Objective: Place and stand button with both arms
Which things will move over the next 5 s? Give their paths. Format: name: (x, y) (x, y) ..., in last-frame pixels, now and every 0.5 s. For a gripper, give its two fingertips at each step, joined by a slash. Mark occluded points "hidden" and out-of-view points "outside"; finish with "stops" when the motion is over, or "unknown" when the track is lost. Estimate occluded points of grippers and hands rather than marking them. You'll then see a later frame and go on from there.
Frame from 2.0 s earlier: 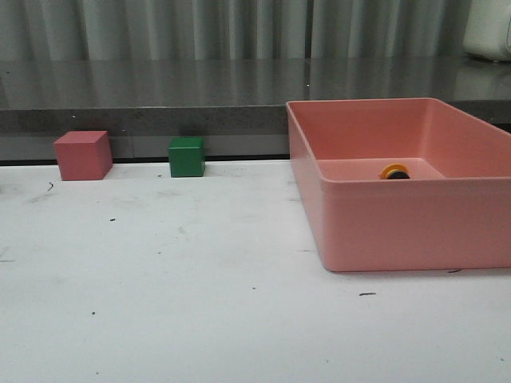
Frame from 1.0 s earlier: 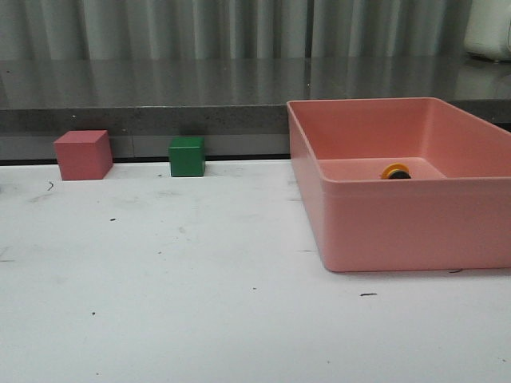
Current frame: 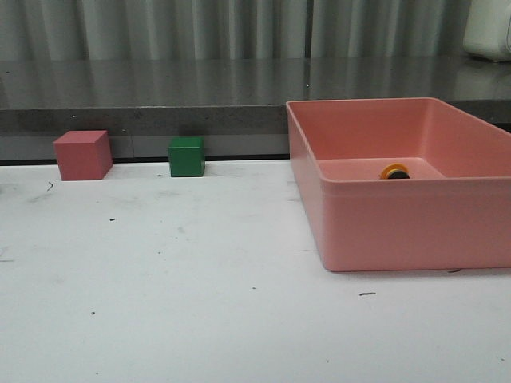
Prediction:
yellow-capped black push button: (402, 188) (402, 188) (402, 188) (402, 188) (402, 188) (402, 188) (402, 188) (399, 179) (390, 141) (302, 107) (225, 130)
robot's right gripper: outside outside outside outside (411, 112)/(456, 110) (396, 160)/(437, 153) (383, 193)/(424, 190) (384, 200)/(416, 201) (387, 176)/(417, 177) (294, 96)/(327, 97) (124, 134)/(169, 137)

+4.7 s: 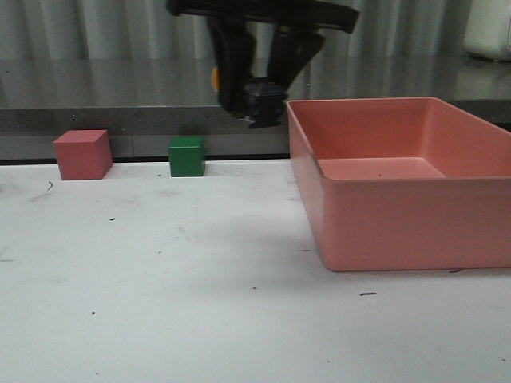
yellow-capped black push button: (250, 96) (210, 150) (170, 204) (137, 251) stops
robot's left gripper: outside outside outside outside outside outside outside outside outside outside (34, 144)/(92, 138)
robot's right gripper: (227, 104)/(265, 105) (113, 170)/(157, 174) (113, 234)/(153, 239) (115, 256)/(156, 263) (109, 240)/(160, 247) (144, 71)/(194, 66) outside outside outside stops

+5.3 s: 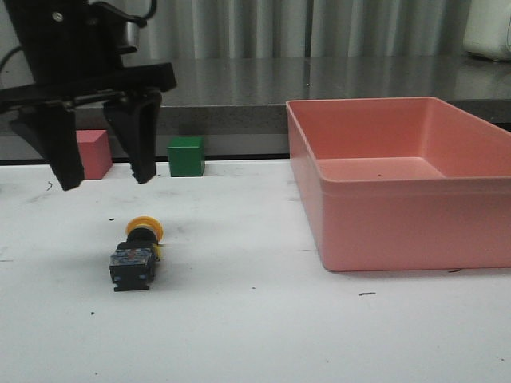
yellow-capped black push button: (137, 255) (137, 255) (137, 255) (124, 249) hidden hidden hidden hidden (6, 213) (11, 221) (13, 226)
robot's left gripper: (83, 190)/(139, 186) (109, 230)/(163, 223) (109, 272)/(163, 266) (121, 270)/(152, 267) (57, 143)/(88, 147) outside outside outside outside/(25, 217) (16, 226)/(42, 227) (6, 231)/(47, 232)

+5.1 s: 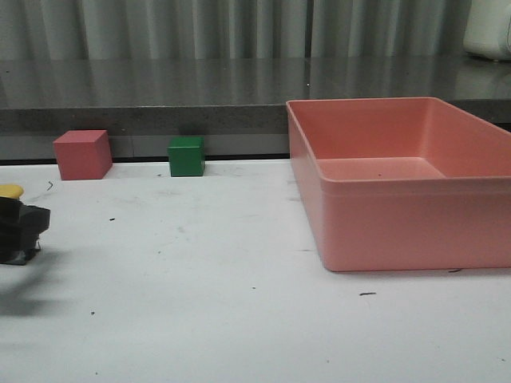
robot's left gripper: (3, 235)/(47, 236) outside/(19, 206) outside outside stops

